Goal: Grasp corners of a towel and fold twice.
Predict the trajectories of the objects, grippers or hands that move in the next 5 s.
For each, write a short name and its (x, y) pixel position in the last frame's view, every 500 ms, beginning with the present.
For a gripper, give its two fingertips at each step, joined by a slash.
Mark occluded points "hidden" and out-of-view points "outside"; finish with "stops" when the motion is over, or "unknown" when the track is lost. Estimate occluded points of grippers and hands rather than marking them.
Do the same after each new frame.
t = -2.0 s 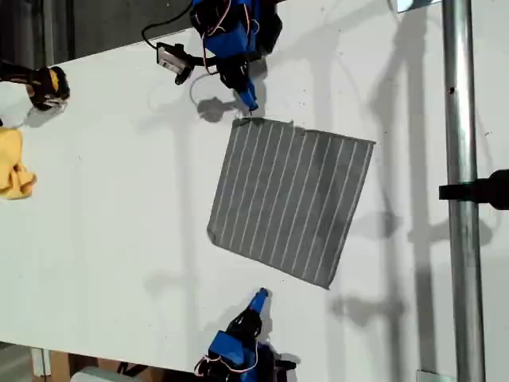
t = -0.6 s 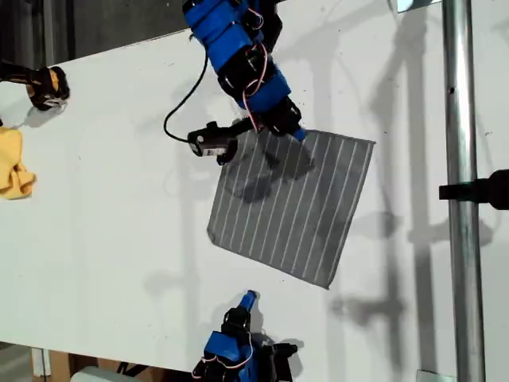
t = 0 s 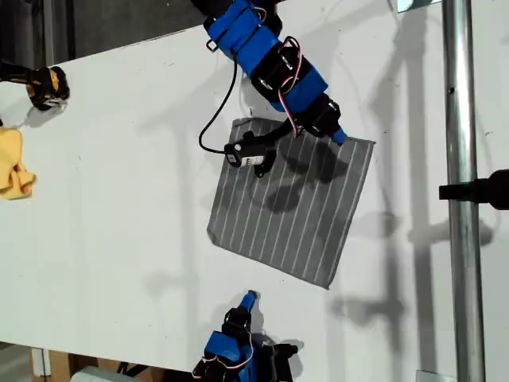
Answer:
robot's left gripper: (254, 292)/(254, 291) (257, 293)/(257, 292) (258, 293)/(258, 293) (258, 293)/(258, 293) (258, 293)/(258, 293) (258, 293)/(258, 293) (258, 293)/(258, 293) (256, 293)/(256, 293) (279, 282)/(279, 282) (297, 284)/(305, 282) (301, 285)/(321, 284)
robot's right gripper: (345, 144)/(345, 144) (354, 142)/(337, 131) (351, 140)/(329, 125) (349, 143)/(329, 128) (354, 150)/(341, 140) (347, 144)/(344, 141) (343, 139)/(343, 139) (337, 139)/(336, 139) stops

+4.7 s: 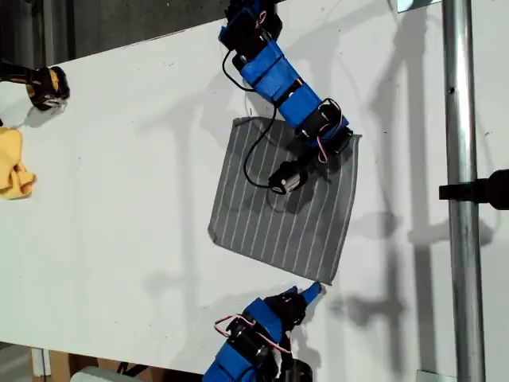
gray striped towel: (285, 197) (284, 196) (284, 196) (285, 197) (286, 198) (288, 199) (275, 197) (260, 194) (240, 193) (245, 193) (250, 194)
robot's left gripper: (300, 286)/(317, 285) (301, 278)/(321, 276) (310, 272)/(329, 268) (314, 275)/(317, 274) (311, 277)/(312, 277) (313, 275)/(314, 275) (276, 257)/(277, 256) (232, 253)/(233, 252) (206, 250)/(207, 250) (232, 251)/(233, 250) (249, 254)/(251, 253)
robot's right gripper: (333, 140)/(333, 140) (333, 140)/(333, 140) (333, 139)/(333, 139) (333, 139)/(333, 139) (330, 139)/(329, 138) (346, 136)/(345, 136) (295, 141)/(294, 141) (249, 130)/(249, 130) (217, 128)/(217, 127) (247, 124)/(247, 124) (262, 120)/(261, 120)

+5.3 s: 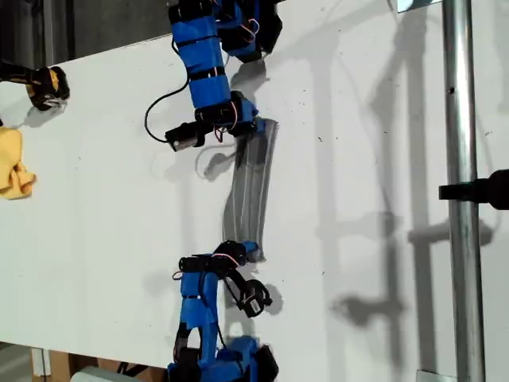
gray striped towel: (250, 192) (250, 193) (250, 193) (250, 193) (250, 194) (249, 196) (241, 203) (241, 200) (246, 172) (248, 166) (246, 181)
robot's left gripper: (242, 259)/(251, 249) (223, 284)/(231, 272) (244, 291)/(247, 285) (250, 289)/(253, 285) stops
robot's right gripper: (256, 113)/(253, 105) (236, 87)/(234, 61) (266, 79)/(271, 49) (271, 92)/(278, 63) (267, 118)/(272, 89) (266, 126)/(269, 98) (251, 144)/(254, 125) (250, 143)/(250, 141) (249, 101)/(249, 101) (243, 125)/(244, 125) (237, 181)/(237, 180)

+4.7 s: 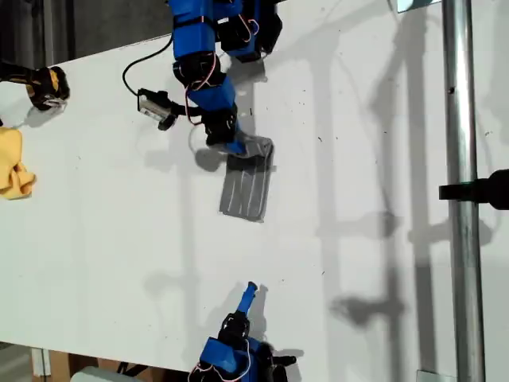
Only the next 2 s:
robot's right gripper: (237, 156)/(237, 156) (242, 185)/(242, 184) (230, 194)/(233, 183) (172, 162)/(176, 156) (221, 116)/(221, 116)

